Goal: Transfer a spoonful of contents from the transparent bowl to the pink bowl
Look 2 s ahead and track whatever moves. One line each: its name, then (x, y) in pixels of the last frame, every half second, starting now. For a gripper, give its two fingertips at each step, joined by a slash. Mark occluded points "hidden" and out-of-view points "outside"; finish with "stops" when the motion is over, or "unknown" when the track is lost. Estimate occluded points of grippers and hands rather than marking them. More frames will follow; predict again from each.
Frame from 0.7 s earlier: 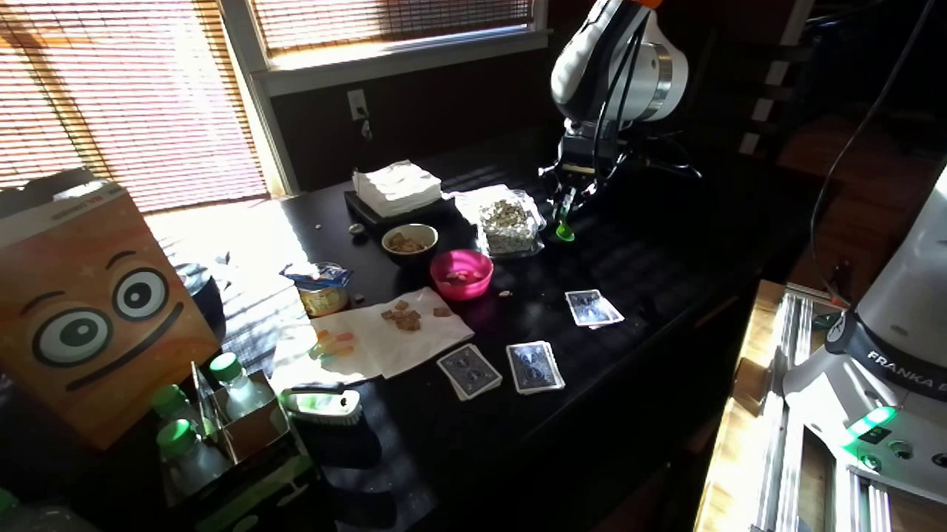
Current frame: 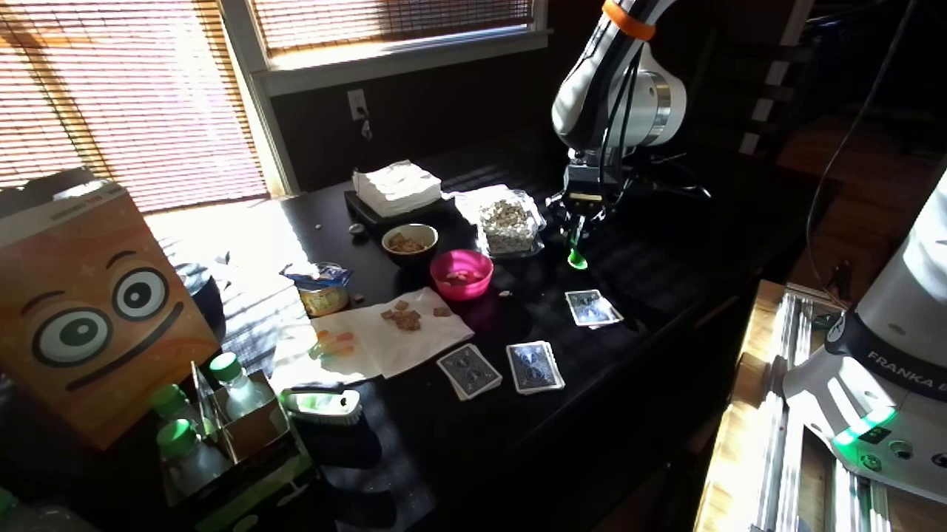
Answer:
green plastic spoon: (576, 248) (571, 268) stops
gripper: (575, 246)/(567, 245) (577, 261)/(559, 260) (582, 253)/(543, 251) (582, 227)/(541, 227) (586, 199)/(546, 201)

